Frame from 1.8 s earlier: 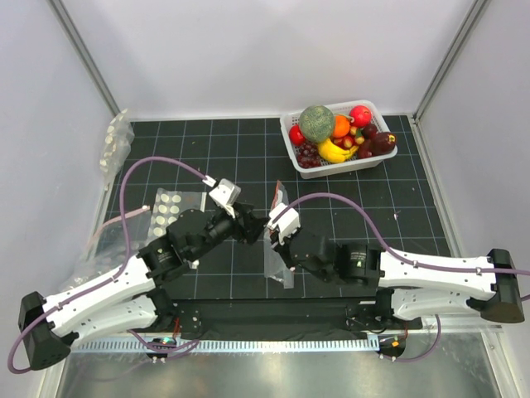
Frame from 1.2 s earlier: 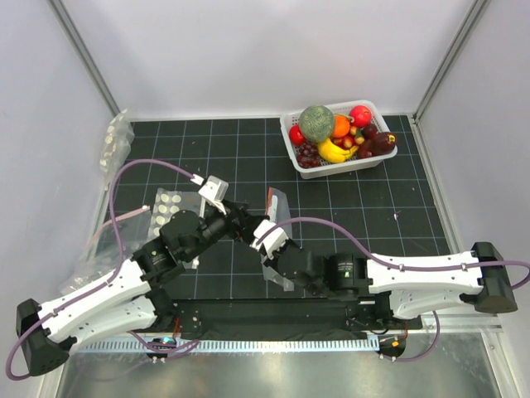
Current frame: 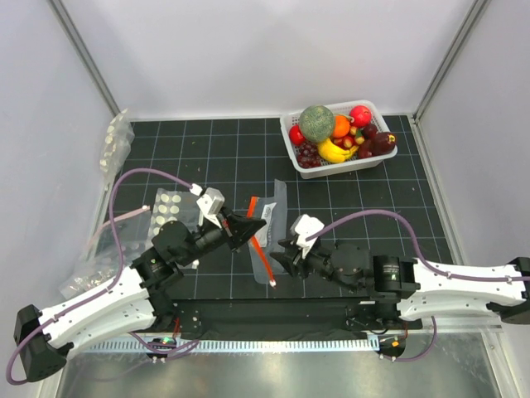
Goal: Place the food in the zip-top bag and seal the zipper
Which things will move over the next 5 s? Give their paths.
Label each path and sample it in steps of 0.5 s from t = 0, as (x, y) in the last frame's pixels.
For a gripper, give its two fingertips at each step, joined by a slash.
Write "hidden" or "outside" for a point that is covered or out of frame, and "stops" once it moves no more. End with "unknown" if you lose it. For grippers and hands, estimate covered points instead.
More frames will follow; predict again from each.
clear zip-top bag with orange zipper: (268, 234) (286, 247) (291, 247) (281, 237) (276, 231) (269, 233) (263, 232) (255, 230) (252, 228) stops
robot's left gripper: (265, 219)/(265, 219) (271, 240)/(271, 240) (266, 247)/(266, 247) (266, 243)/(266, 243) (268, 230)/(268, 230) (264, 224)/(264, 224) (254, 222)/(254, 222) (250, 222)/(250, 222) (248, 220)/(248, 220) (252, 221)/(252, 221) (253, 221)/(253, 221)
robot's right gripper: (270, 252)/(278, 241) (261, 274)/(264, 264) (260, 280)/(262, 272) (261, 267)/(263, 263) (263, 256)/(265, 252) (259, 253)/(263, 248) (266, 252)/(270, 245) (258, 263)/(261, 257) (257, 263)/(261, 255) (256, 262)/(260, 255) (258, 253)/(262, 247)

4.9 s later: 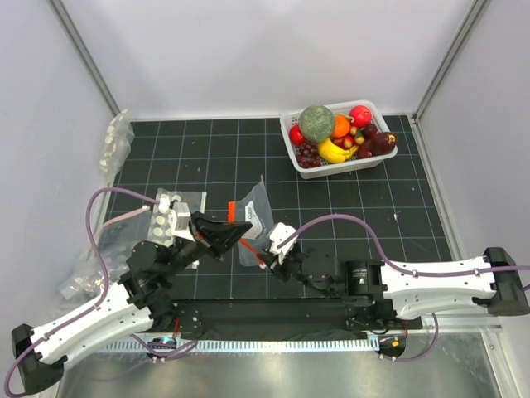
clear zip-top bag with orange zipper: (253, 225) (255, 229) (251, 228) (249, 226) (251, 226) (251, 225) (252, 226) (256, 227) (256, 228) (267, 234) (285, 228)
robot's left gripper: (252, 221)/(252, 221) (253, 222)/(253, 222) (245, 218)/(245, 218) (246, 218)/(246, 218) (249, 219)/(249, 219) (249, 221)/(249, 221) (248, 221)/(248, 221) (250, 221)/(250, 221) (260, 222)/(260, 223) (260, 218)/(268, 231) (262, 214)/(273, 228)
robot's right gripper: (257, 254)/(262, 248) (257, 252)/(262, 247) (257, 257)/(261, 251) (255, 260)/(259, 253) (256, 257)/(259, 252) (255, 257)/(258, 252) (254, 254)/(257, 250) (250, 254)/(253, 250) (248, 253)/(251, 250) (256, 245)/(256, 245) (281, 223)/(281, 223)

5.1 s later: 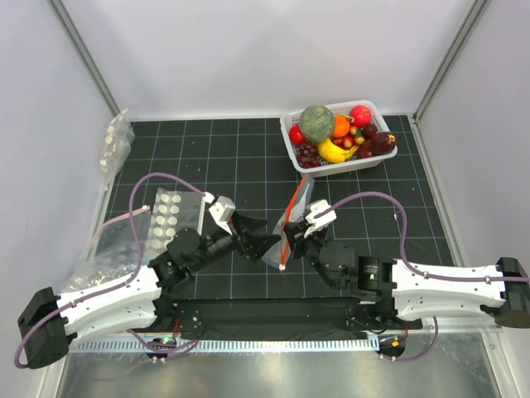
clear zip-top bag with orange zipper: (291, 226) (301, 221) (301, 221) (295, 215) (284, 214) (287, 208) (264, 195) (253, 206) (265, 214) (259, 205) (246, 190)
robot's left gripper: (269, 221)/(280, 235) (282, 225)/(290, 235) (284, 223)/(286, 224) (263, 214)/(263, 214) (261, 210)/(274, 219) (275, 216)/(276, 216) (255, 201)/(255, 201) (263, 221)/(263, 221) (261, 218)/(261, 218) (247, 211)/(247, 211) (244, 192)/(244, 192)
robot's right gripper: (283, 223)/(284, 223) (285, 223)/(285, 223) (289, 223)/(289, 223) (295, 222)/(295, 221) (281, 229)/(281, 229) (283, 227)/(283, 226) (303, 205)/(303, 205) (276, 216)/(290, 213) (287, 211)/(302, 211) (286, 210)/(297, 211) (263, 198)/(264, 198)

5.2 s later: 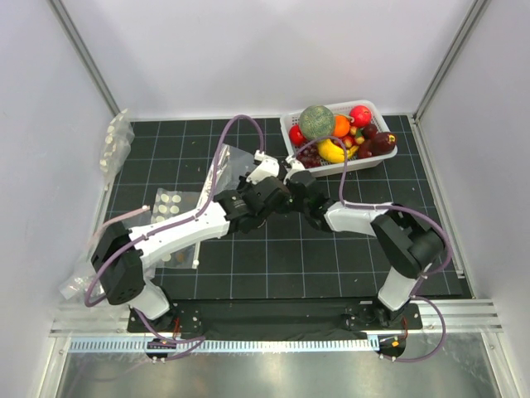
clear zip-top bag with orange zipper: (241, 184) (242, 192) (244, 199) (246, 201) (245, 204) (242, 201) (238, 203) (242, 207) (241, 206) (239, 204) (236, 206)
robot's left gripper: (240, 193)/(240, 193) (230, 192)/(243, 196) (232, 191)/(246, 196) (240, 195)/(254, 201) (236, 195)/(236, 195) (234, 196)/(234, 196) (228, 197)/(241, 200) (237, 206)/(249, 210) (237, 206)/(237, 206) (228, 204)/(228, 204) (230, 202)/(230, 202)
robot's right gripper: (263, 203)/(264, 203) (265, 204)/(265, 204) (261, 207)/(261, 207) (260, 208)/(260, 208) (259, 209)/(259, 209) (261, 203)/(265, 203) (256, 207)/(257, 207) (253, 210)/(253, 210) (254, 205)/(261, 204) (268, 202)/(277, 202) (266, 198)/(285, 198)

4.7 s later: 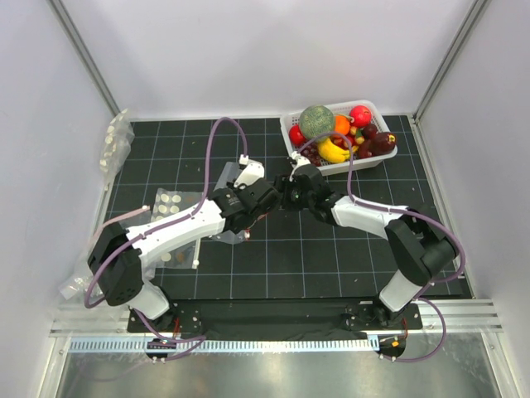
clear zip-top bag with orange zipper: (238, 204) (234, 208) (233, 209) (234, 211) (234, 211) (234, 211) (234, 211) (238, 208) (256, 200) (264, 205) (271, 210)
bunch of dark red grapes: (309, 154) (309, 154) (309, 154) (309, 154) (308, 155) (309, 154) (318, 150) (326, 150) (330, 173) (317, 175) (311, 172)
robot's left gripper: (229, 203)/(229, 203) (231, 202)/(231, 202) (230, 200)/(230, 200) (232, 201)/(232, 201) (232, 201)/(232, 201) (232, 201)/(232, 201) (232, 201)/(232, 201) (237, 197)/(237, 197) (264, 191)/(264, 191) (279, 198)/(279, 198) (286, 203)/(286, 203)
robot's right gripper: (266, 202)/(280, 203) (273, 187)/(294, 187) (310, 151)/(334, 158) (305, 153)/(328, 159) (305, 155)/(312, 157) (311, 146)/(312, 146) (321, 138)/(322, 138) (327, 139)/(328, 140) (331, 158)/(332, 158) (322, 164)/(323, 164) (317, 159)/(317, 159)

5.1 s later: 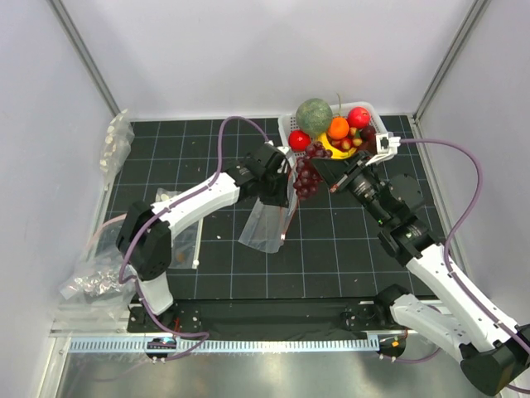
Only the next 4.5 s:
clear zip-top bag with orange zipper: (272, 211) (277, 216) (277, 217) (275, 214) (271, 213) (277, 220) (270, 212) (256, 212) (259, 218) (268, 221)
bunch of dark red grapes: (310, 171) (299, 177) (298, 179) (301, 188) (294, 196) (302, 189) (287, 197) (280, 205) (284, 201) (287, 197)
robot's left gripper: (287, 205)/(287, 205) (292, 204)/(292, 204) (289, 204)/(289, 204) (285, 201)/(285, 201) (284, 202)/(284, 202) (291, 211)/(291, 211) (276, 197)/(276, 197) (270, 195)/(270, 195) (274, 198)/(274, 198) (287, 203)/(287, 203)
robot's right gripper: (313, 159)/(313, 159) (303, 166)/(304, 166) (299, 170)/(300, 170) (305, 175)/(305, 175) (288, 185)/(289, 185) (299, 175)/(300, 175) (279, 192)/(280, 192) (270, 199)/(271, 199) (277, 200)/(278, 200) (279, 191)/(280, 191)

